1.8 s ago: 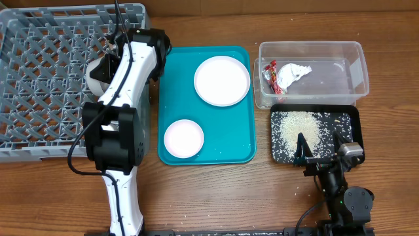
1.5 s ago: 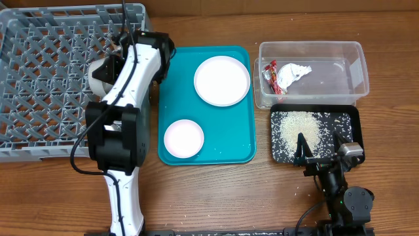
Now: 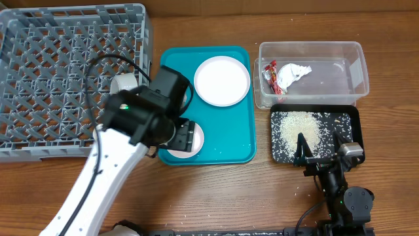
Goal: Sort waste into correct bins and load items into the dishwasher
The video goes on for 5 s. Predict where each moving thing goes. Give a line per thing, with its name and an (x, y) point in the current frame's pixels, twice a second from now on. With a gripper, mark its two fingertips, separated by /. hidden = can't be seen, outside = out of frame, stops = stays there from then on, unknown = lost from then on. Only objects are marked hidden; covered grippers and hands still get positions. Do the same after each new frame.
small pink bowl: (184, 138) (184, 138) (189, 143) (179, 132) (132, 112) (85, 92) (74, 88) (75, 88) (75, 91) (78, 94) hidden
robot's left gripper: (159, 136)/(186, 140) (159, 143)/(189, 144) (169, 147)/(169, 147) (156, 133)/(156, 133) (89, 137)/(89, 137) (64, 92)/(64, 92) (64, 89)/(64, 89) (66, 93)/(66, 93) (65, 92)/(65, 92) (69, 93)/(69, 93) (80, 105)/(89, 106)

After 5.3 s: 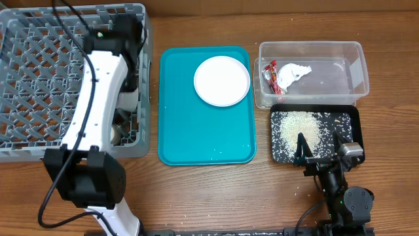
pale pink plate: (222, 81) (222, 81) (222, 81) (202, 74) (168, 62) (67, 75) (62, 82) (58, 89) (64, 96) (64, 102) (64, 108)
robot's left gripper: (98, 89)/(119, 88) (186, 66)/(212, 68) (194, 89)/(211, 87) (198, 96)/(198, 96) (129, 61)/(129, 61) (38, 104)/(38, 104) (24, 88)/(24, 88) (35, 90)/(35, 90) (38, 92)/(50, 93) (75, 81)/(117, 88) (155, 120)/(196, 138)

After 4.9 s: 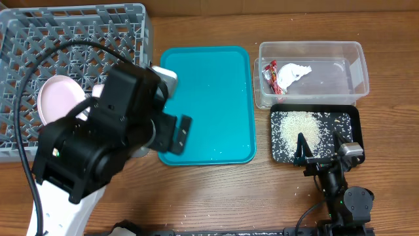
robot's left gripper: (144, 111)/(186, 126) (153, 82)/(198, 100) (110, 100)/(156, 111) (132, 134)/(169, 146) (144, 135)/(178, 146) stops

